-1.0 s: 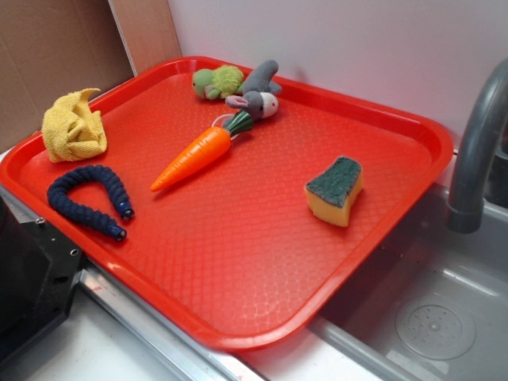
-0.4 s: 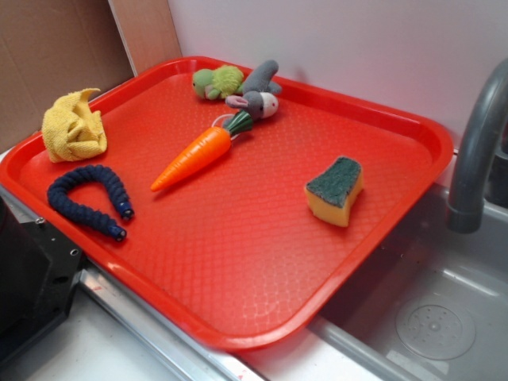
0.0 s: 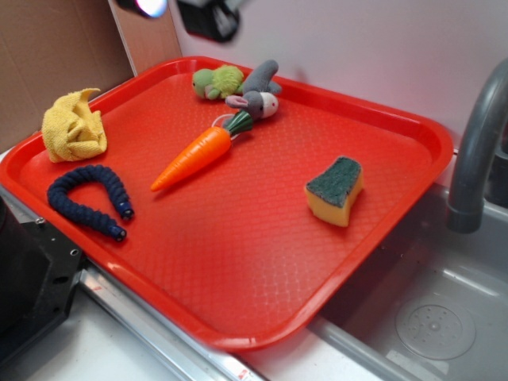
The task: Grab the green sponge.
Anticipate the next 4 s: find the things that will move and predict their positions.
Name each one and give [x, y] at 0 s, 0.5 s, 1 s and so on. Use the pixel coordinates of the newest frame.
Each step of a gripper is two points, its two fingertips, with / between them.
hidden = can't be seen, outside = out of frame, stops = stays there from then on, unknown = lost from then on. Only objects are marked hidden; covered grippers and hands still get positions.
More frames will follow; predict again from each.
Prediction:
green and yellow sponge: [334, 191] [334, 191] [334, 191] [333, 191] [333, 192] [333, 193] [334, 193] [338, 202] [325, 215]
robot's right gripper: [157, 21]/[215, 38] [184, 41]/[237, 63] [249, 104]/[299, 122] [311, 161]/[362, 176] [346, 170]/[402, 192] [301, 154]/[363, 176] [308, 143]/[367, 159] [328, 184]/[390, 205] [337, 205]/[379, 218]

